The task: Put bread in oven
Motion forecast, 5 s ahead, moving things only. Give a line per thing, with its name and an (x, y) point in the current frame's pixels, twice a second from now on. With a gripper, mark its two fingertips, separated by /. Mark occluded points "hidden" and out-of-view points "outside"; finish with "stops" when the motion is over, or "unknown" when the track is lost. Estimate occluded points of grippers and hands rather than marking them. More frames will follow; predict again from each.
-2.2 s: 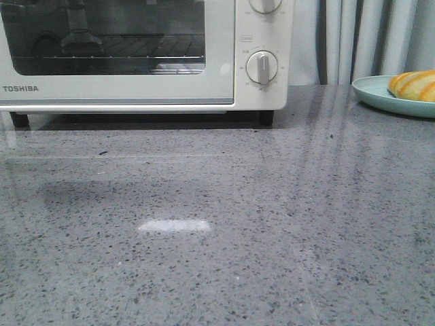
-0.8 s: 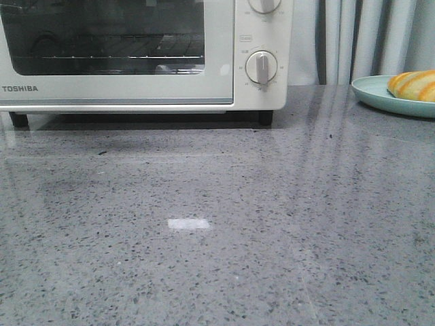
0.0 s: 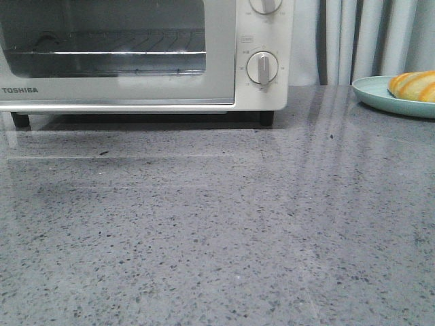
white oven door with glass window: (115, 50) (113, 56) (111, 134) stops
golden croissant bread: (421, 88) (421, 88) (421, 88) (421, 88) (421, 88) (422, 87) (421, 83) hidden hidden hidden (72, 39)
left gripper: outside (79, 46)/(84, 31) (31, 159)/(45, 141) (22, 118)/(33, 101) outside outside outside outside outside outside outside
right gripper: outside outside outside outside outside (424, 101)/(427, 88) (430, 97)/(428, 83) outside outside outside (112, 45)/(108, 37)

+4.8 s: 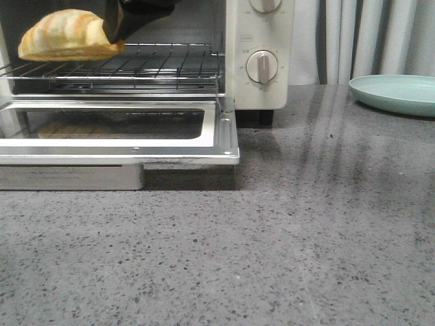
golden croissant bread: (71, 38) (73, 39) (75, 43) (76, 47) stops
right gripper: (111, 43)/(103, 35) (113, 48)/(116, 40) outside outside outside outside outside outside outside outside outside

